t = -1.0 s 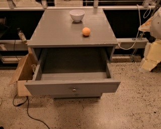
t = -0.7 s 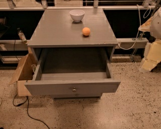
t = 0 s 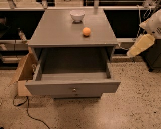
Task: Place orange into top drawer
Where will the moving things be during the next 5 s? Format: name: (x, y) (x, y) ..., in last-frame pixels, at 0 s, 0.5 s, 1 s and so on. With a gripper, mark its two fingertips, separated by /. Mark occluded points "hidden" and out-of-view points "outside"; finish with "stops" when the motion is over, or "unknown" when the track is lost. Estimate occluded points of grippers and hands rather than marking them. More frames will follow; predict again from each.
robot gripper: (129, 55)/(128, 53) (120, 46)/(119, 43) (116, 42)/(115, 40) (111, 40)/(110, 38) (100, 36)/(100, 34) (91, 34)/(91, 32) (85, 34)/(86, 30) (82, 34)/(83, 31) (79, 34)/(80, 31) (82, 32)/(84, 30) (83, 31)/(84, 28)

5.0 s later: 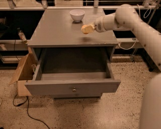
orange: (85, 29) (88, 30) (89, 30) (85, 38) (80, 51) (74, 63) (73, 66) (73, 66) (73, 69) (75, 70) (76, 70)
robot gripper: (83, 31)/(84, 28) (86, 32)/(88, 27) (87, 33)/(89, 26) (83, 41)/(85, 35) (78, 54)/(80, 48) (72, 66)/(74, 61) (70, 68)/(72, 64) (70, 68)/(71, 65) (69, 70)/(71, 67) (69, 71)/(72, 68) (72, 72)/(74, 68)

